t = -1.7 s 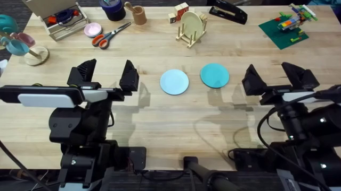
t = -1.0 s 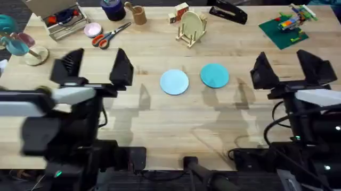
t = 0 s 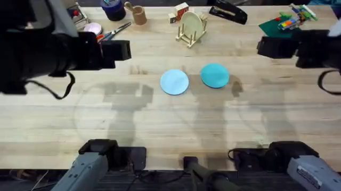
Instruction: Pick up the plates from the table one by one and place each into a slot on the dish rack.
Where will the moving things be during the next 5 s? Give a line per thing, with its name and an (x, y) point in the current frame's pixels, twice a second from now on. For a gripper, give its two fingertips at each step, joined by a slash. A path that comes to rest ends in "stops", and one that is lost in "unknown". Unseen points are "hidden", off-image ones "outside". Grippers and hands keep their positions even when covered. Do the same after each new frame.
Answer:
robot's left gripper: (86, 50)/(120, 48) (105, 52)/(122, 51) (147, 49)/(147, 49) (159, 66)/(159, 66) (161, 74)/(161, 74) (165, 79)/(165, 79) stops
robot's right gripper: (262, 45)/(294, 45) (253, 53)/(282, 54) (253, 53)/(282, 54) (253, 53)/(282, 54) (253, 53)/(282, 54) (253, 53)/(282, 54) (252, 54)/(281, 55) (252, 54)/(281, 55) (235, 57)/(258, 58) (199, 64)/(218, 62) (177, 73)/(194, 73)

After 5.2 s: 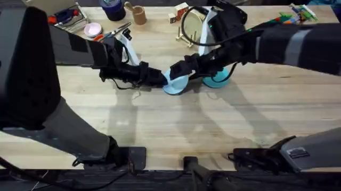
light blue plate: (175, 80) (174, 79) (180, 72) (199, 48) (222, 12) (222, 6) (221, 1) (212, 0) (203, 4) (197, 12) (192, 16)
robot's left gripper: (166, 81)/(166, 81) (165, 81)/(165, 81) (161, 77)/(161, 77) (146, 60)/(146, 60) (139, 60)/(139, 60) (118, 54)/(149, 64) stops
robot's right gripper: (172, 78)/(189, 78) (177, 79)/(177, 79) (185, 77)/(185, 77) (203, 48)/(203, 48) (227, 9)/(227, 9) (229, 6)/(229, 6) outside outside (207, 1)/(207, 1) (200, 11)/(200, 11) (195, 16)/(195, 16)

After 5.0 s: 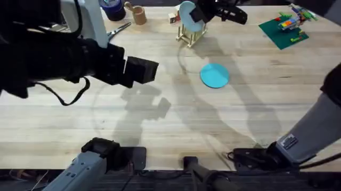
light blue plate: (192, 16) (190, 22) (189, 23) (189, 27) stops
robot's left gripper: (118, 54)/(149, 64) (118, 54)/(149, 64) (118, 54)/(149, 64) (118, 54)/(149, 64) (118, 54)/(149, 64) (118, 54)/(149, 64) (124, 55)/(155, 66) (144, 55)/(170, 61) (192, 50)/(193, 50) (210, 49)/(210, 49) (211, 63)/(212, 63)
robot's right gripper: (195, 16)/(195, 16) (193, 21)/(193, 21) (192, 20)/(192, 20) (191, 21)/(193, 19) (193, 18)/(198, 14) (205, 15)/outside (258, 24)/(291, 8) (260, 59)/(289, 54) (265, 60)/(293, 60) stops

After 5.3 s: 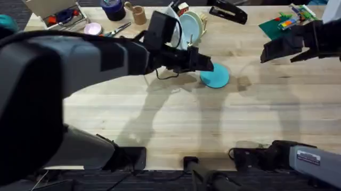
robot's left gripper: (212, 68)/(212, 68) (213, 73)/(213, 73) (211, 75)/(211, 75) stops
robot's right gripper: (264, 60)/(292, 59) (264, 60)/(292, 59) (264, 60)/(292, 59) (264, 60)/(292, 59) (264, 59)/(291, 59) (253, 60)/(277, 60) (246, 61)/(267, 62) (246, 61)/(267, 62) (244, 63)/(264, 65) (236, 63)/(253, 64) (230, 60)/(247, 59)

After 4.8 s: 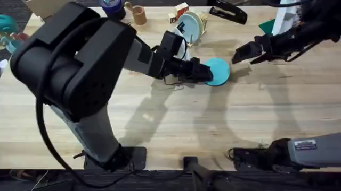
teal plate: (216, 72) (216, 72) (216, 72) (216, 72) (216, 72) (216, 72) (217, 71) (222, 55) (227, 36) (232, 18) (237, 0)
robot's left gripper: (211, 77)/(211, 77) (211, 77)/(211, 77) (211, 77)/(211, 77) (211, 77)/(211, 77) (211, 77)/(211, 77) (211, 77)/(211, 77) (208, 75)/(208, 75) (194, 69)/(194, 69) (170, 70)/(170, 70) (139, 55)/(167, 67) (139, 53)/(167, 66)
robot's right gripper: (234, 62)/(251, 62) (226, 63)/(243, 62) (222, 63)/(236, 63) (220, 66)/(229, 65) (220, 66)/(220, 66) (220, 66)/(220, 66) (221, 64)/(221, 64) (229, 47)/(229, 47) (243, 19)/(243, 19) (242, 1)/(242, 1) outside

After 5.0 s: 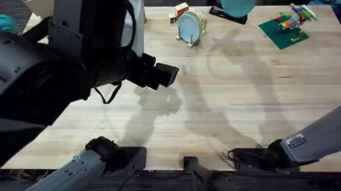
teal plate: (237, 0) hidden (205, 0) (205, 0) (204, 1) (204, 2) (203, 6) (201, 13) (198, 18) (198, 18) (196, 21)
robot's right gripper: outside outside outside outside outside outside outside (205, 4)/(205, 4) (202, 11)/(202, 11) stops

